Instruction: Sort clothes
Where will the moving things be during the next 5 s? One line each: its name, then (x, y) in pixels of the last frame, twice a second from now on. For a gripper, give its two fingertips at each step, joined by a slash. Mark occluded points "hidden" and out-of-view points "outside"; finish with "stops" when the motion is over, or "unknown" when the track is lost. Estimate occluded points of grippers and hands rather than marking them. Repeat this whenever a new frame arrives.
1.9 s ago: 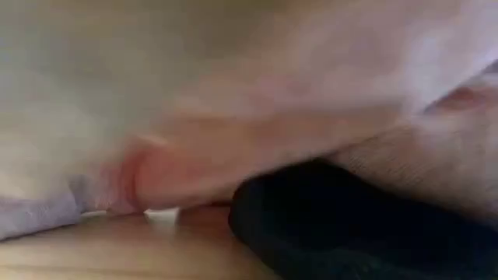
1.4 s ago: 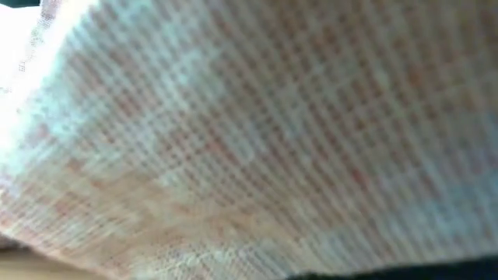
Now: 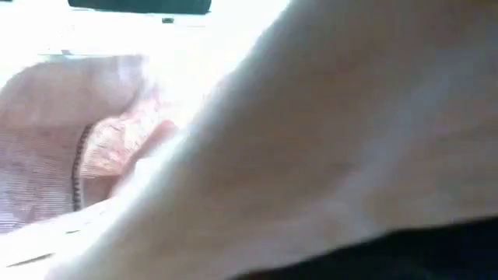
pink woven shirt: (249, 140) (249, 140) (257, 140) (270, 140) (318, 118) (372, 72) (309, 68) (260, 79) (215, 88) (227, 100) (234, 122)
left gripper: outside outside (158, 101)/(169, 93) (169, 112)/(181, 104) (183, 117)/(195, 109) outside outside outside outside outside outside

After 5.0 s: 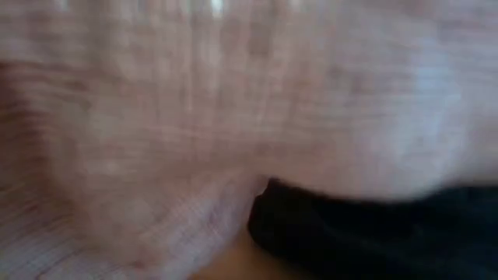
pink woven shirt: (233, 121) (248, 139) (249, 153) (249, 167) stops
left gripper: outside outside outside outside outside outside outside (3, 68)/(13, 64) outside outside (12, 31)/(23, 27)

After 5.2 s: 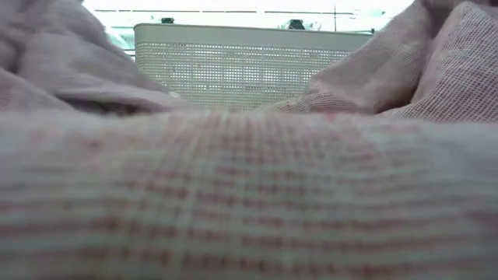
pink woven shirt: (249, 162) (245, 156) (245, 153) (245, 147) (247, 142) (252, 138) (257, 136) (262, 133) (276, 132) (249, 140) (249, 140)

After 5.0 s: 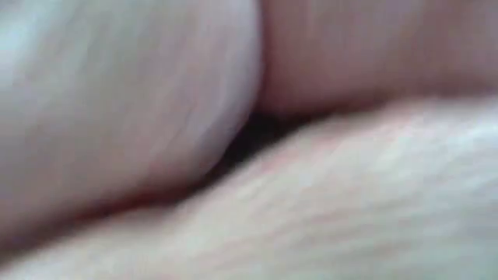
pink woven shirt: (249, 140) (220, 82) (229, 87) (265, 147) (261, 146) stops
black garment: (373, 191) (381, 178) (382, 185) (377, 206) stops
left gripper: outside outside outside (182, 45)/(191, 39) (175, 54)/(184, 48) (175, 53)/(184, 47) (175, 51)/(184, 44) (176, 50)/(185, 43) (177, 48)/(187, 42) stops

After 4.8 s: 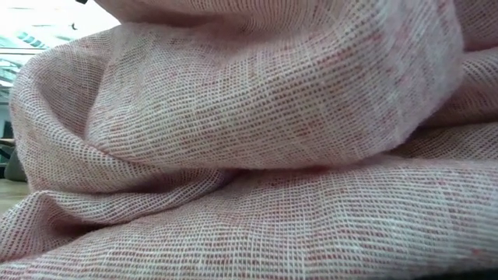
pink woven shirt: (261, 145) (261, 145) (261, 145) (261, 145) (261, 145) (261, 145) (261, 145) (261, 145) (268, 147) (275, 150) (279, 149)
left gripper: (179, 47)/(188, 40) outside outside outside outside outside outside outside outside outside (111, 91)/(140, 71)

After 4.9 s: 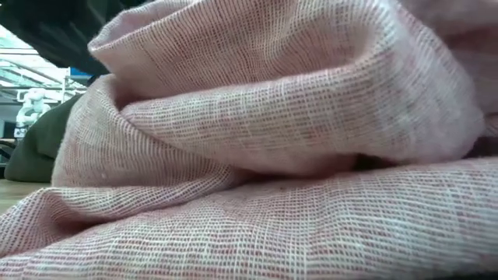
pink woven shirt: (280, 152) (272, 140) (279, 27) (266, 29) (253, 31) (249, 72) (246, 100) (258, 111) (280, 116) (277, 117) (268, 117)
black garment: (377, 206) (377, 206) (377, 206) (377, 206) (377, 206) (377, 206) (377, 206) (381, 206) (388, 205) stops
white mesh basket: hidden hidden (258, 107) (258, 107) (258, 107) (258, 107) (259, 106) (273, 106) (295, 106) (292, 107) (282, 109)
left gripper: (117, 87)/(148, 66) (89, 105)/(109, 89) (111, 132)/(127, 127) (120, 134)/(134, 128) (129, 136)/(141, 129) stops
right gripper: outside outside outside outside outside (240, 45)/(249, 47) (221, 85)/(231, 87) (214, 110)/(225, 113) (217, 119)/(231, 121) (211, 121)/(227, 124) (202, 121)/(222, 124)

